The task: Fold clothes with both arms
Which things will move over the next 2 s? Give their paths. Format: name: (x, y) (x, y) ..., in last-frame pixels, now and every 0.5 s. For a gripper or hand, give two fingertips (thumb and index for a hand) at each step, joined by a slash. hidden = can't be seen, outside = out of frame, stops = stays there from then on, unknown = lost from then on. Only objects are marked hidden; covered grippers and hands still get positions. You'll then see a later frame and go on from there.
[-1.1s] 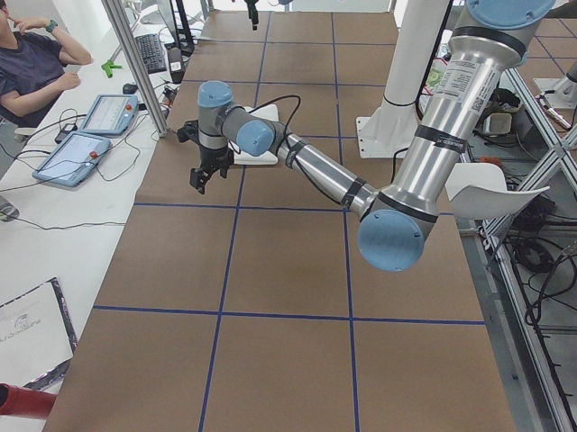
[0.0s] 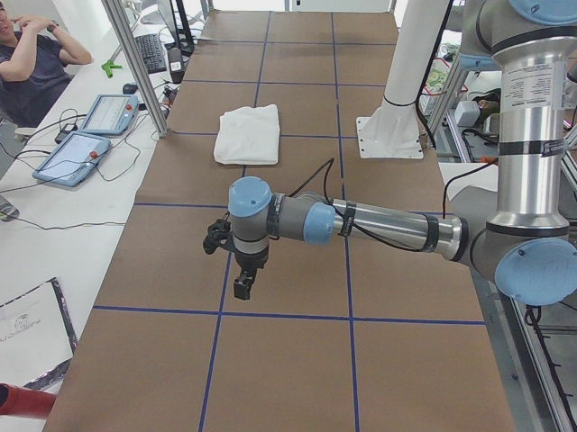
green-handled stick tool: (113, 62) (113, 62) (100, 46) (85, 28) (77, 17)
human hand (bare wrist) on the right: (24, 23)/(33, 20) (100, 62)/(108, 69) (98, 52)/(105, 58) (86, 35)/(93, 39) (79, 25)/(86, 29)
robot's left gripper: (246, 297)/(260, 269) (264, 306)/(274, 276) stops

